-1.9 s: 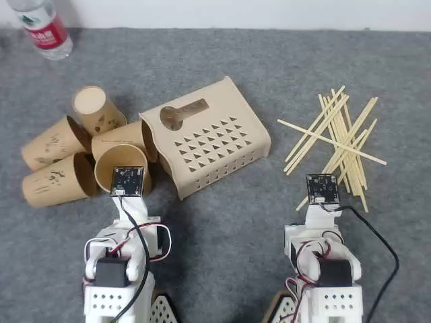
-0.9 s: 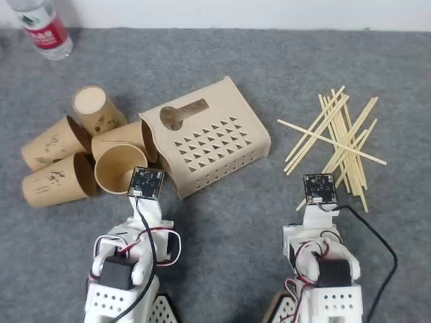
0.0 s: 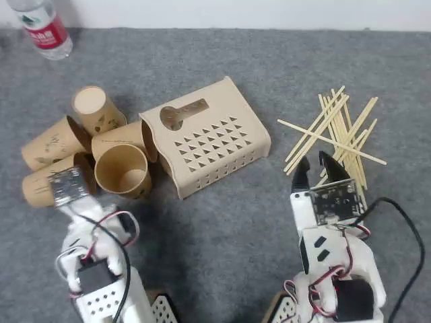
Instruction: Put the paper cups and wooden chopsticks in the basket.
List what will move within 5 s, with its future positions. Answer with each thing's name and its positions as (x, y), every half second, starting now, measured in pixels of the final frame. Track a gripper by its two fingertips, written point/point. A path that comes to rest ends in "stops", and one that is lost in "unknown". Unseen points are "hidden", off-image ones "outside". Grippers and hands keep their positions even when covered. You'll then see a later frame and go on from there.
beige plastic basket: (206, 137) (206, 137) (206, 137) (206, 136) (210, 134) (217, 125) (224, 123) (231, 126) (237, 126) (243, 126) (249, 127)
brown paper cup: (123, 171) (123, 171) (123, 171) (123, 171) (123, 173) (125, 193) (141, 215) (154, 224) stops
brown paper cup: (126, 144) (126, 144) (126, 144) (126, 144) (126, 146) (128, 153) (129, 160) stops
left gripper: (96, 225)/(106, 222) (89, 229)/(98, 225) (82, 233)/(91, 228) (78, 236)/(86, 230) stops
right gripper: (304, 155)/(321, 151) (246, 149)/(262, 140) (187, 142)/(203, 129) (153, 139)/(169, 124) (158, 136)/(172, 125) (177, 120)/(184, 114) (211, 102)/(219, 97) (238, 95)/(246, 91) (246, 100)/(255, 95) (255, 104)/(263, 100) (258, 106)/(269, 100)

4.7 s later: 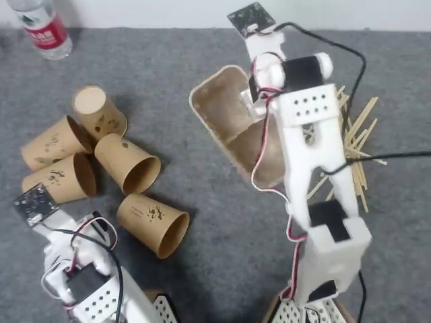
beige plastic basket: (245, 126) (251, 128) (258, 131) (239, 135) (245, 135) stops
brown paper cup: (154, 224) (154, 224) (154, 224) (153, 224) (152, 224) (153, 228) (155, 234) (157, 240) (199, 191) (251, 128) (248, 107)
left gripper: (78, 236)/(86, 230) (78, 236)/(86, 230) (78, 236)/(86, 230) (73, 244)/(80, 238) (59, 264)/(65, 257) (54, 273)/(59, 265) stops
right gripper: (259, 106)/(267, 102) (257, 105)/(271, 98) (255, 105)/(275, 95) (225, 138)/(248, 123) (190, 207)/(211, 187) (175, 233)/(192, 214) (172, 230)/(184, 217) (169, 228)/(177, 220) (212, 177)/(220, 171) (267, 115)/(275, 109) (265, 93)/(273, 87)

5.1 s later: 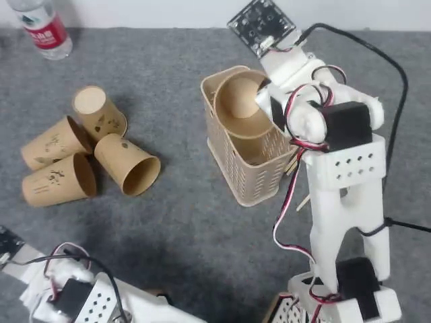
beige plastic basket: (247, 135) (247, 135) (247, 135) (248, 136) (253, 139) (254, 143) (245, 145) (241, 146) stops
brown paper cup: (245, 105) (241, 105) (236, 104) (236, 103) (245, 106) (247, 112) (230, 114) (222, 114) stops
left gripper: (55, 275)/(61, 266) (55, 271)/(63, 262) (54, 268)/(65, 257) (53, 249)/(71, 233) (62, 206)/(96, 187) (82, 177)/(129, 163) (93, 172)/(144, 161) (94, 167)/(149, 163) (103, 160)/(154, 159) (104, 166)/(142, 165) (110, 166)/(145, 172)
right gripper: (261, 90)/(269, 84) (256, 98)/(267, 90) (250, 106)/(265, 96) (249, 129)/(267, 117) (257, 168)/(276, 156) (287, 180)/(306, 172) (344, 167)/(364, 167) (366, 171)/(385, 175) (361, 180)/(379, 185) stops

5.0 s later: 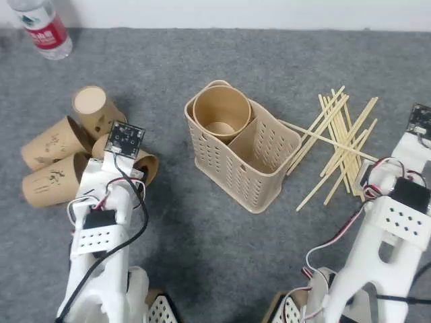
beige plastic basket: (241, 146) (241, 146) (241, 146) (241, 146) (241, 146) (241, 146) (241, 146) (240, 146) (234, 140) (216, 122) (211, 126)
brown paper cup: (222, 114) (222, 114) (222, 114) (222, 114) (222, 114) (222, 114) (222, 115) (220, 115) (211, 111) (188, 100) (185, 108)
brown paper cup: (125, 162) (123, 161) (121, 139) (176, 113) (208, 80) (231, 90) (224, 98) (221, 109) (210, 105) (186, 95) (186, 103)
left gripper: (110, 166)/(145, 172) (109, 158)/(133, 172) (102, 135)/(125, 141) (144, 113)/(156, 115) (170, 84)/(180, 84) (200, 82)/(212, 84) (194, 90)/(206, 92) (191, 105)/(204, 106) (183, 104)/(200, 106) (163, 103)/(182, 105) (154, 105)/(179, 105)

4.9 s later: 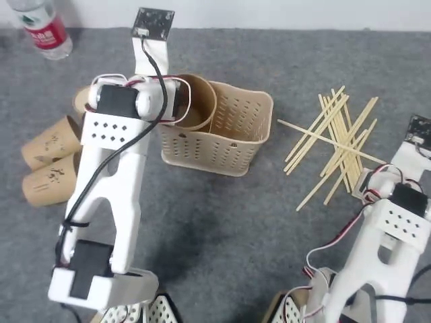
beige plastic basket: (212, 126) (206, 127) (202, 128) stops
brown paper cup: (187, 108) (179, 109) (175, 109) stops
brown paper cup: (187, 103) (180, 104) (176, 104) stops
wooden chopstick: (332, 142) (332, 142) (332, 142) (332, 142) (332, 142) (332, 142) (331, 142) (334, 135) (325, 112) (293, 83) (243, 67)
left gripper: (162, 105)/(183, 106) (124, 105)/(163, 100) (88, 139)/(139, 126) (84, 195)/(131, 174) (96, 207)/(138, 187) (99, 206)/(142, 187) stops
right gripper: (361, 186)/(379, 191) (361, 186)/(379, 191) (362, 185)/(380, 190) (352, 177)/(370, 175) (342, 160)/(358, 151) (339, 152)/(352, 143) (337, 152)/(345, 147) (339, 145)/(344, 142) (330, 128)/(336, 125) (295, 111)/(303, 109) (241, 76)/(249, 73)

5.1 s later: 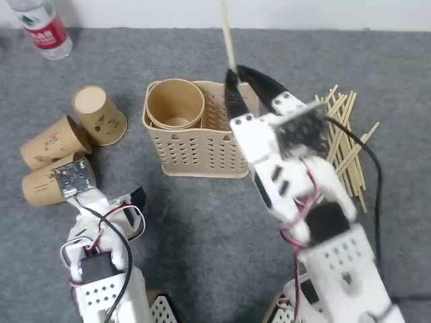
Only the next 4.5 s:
wooden chopstick: (232, 64) (209, 68) hidden (227, 108) (215, 109) stops
left gripper: (99, 206)/(142, 186) (99, 206)/(142, 186) (99, 206)/(142, 186) (88, 207)/(131, 186) (46, 198)/(88, 172) (36, 194)/(80, 173) (33, 182)/(79, 168) (41, 180)/(86, 166) (53, 180)/(88, 172) (46, 180)/(64, 176)
right gripper: (230, 69)/(237, 65) (205, 70)/(211, 67) (215, 73)/(244, 57) (333, 128)/(364, 124) (339, 174)/(360, 172) (333, 185)/(353, 184) (331, 190)/(350, 190) stops

